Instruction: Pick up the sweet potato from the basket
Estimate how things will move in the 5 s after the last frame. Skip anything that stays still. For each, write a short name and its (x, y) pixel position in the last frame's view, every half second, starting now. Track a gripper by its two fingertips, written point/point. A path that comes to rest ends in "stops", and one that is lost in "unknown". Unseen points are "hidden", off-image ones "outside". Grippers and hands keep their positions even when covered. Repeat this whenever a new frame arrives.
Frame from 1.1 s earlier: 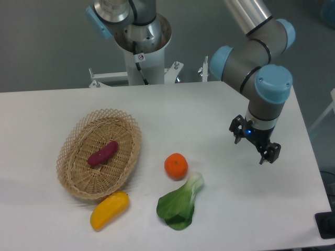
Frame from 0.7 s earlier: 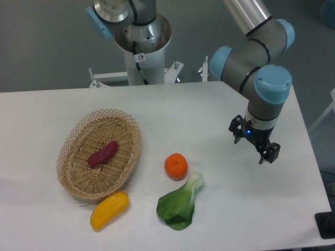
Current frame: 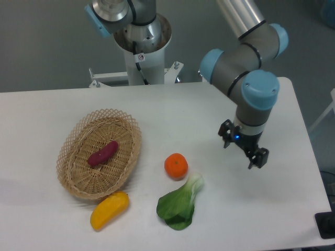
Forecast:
purple sweet potato: (103, 154) (103, 154) (103, 154) (103, 154) (103, 154) (103, 154) (103, 154) (103, 154) (102, 156) (110, 157) (124, 158)
gripper: (252, 165)/(229, 146) (225, 178)/(201, 159) (197, 187)/(173, 168) (150, 174)/(132, 153) (115, 166)/(102, 144) (111, 164)/(96, 143) (109, 167)/(92, 147) (105, 164)/(95, 153) (101, 161)/(99, 159) (107, 162)/(104, 160) (125, 161)/(122, 159)

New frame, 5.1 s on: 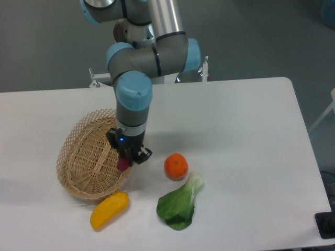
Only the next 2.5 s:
purple sweet potato: (127, 158) (149, 161) (175, 166) (201, 170) (234, 170) (253, 167)
gripper: (130, 162)/(127, 160) (152, 165)/(149, 163) (179, 166)/(175, 164) (203, 177)/(199, 175) (238, 175)/(234, 173) (256, 173)/(252, 170)

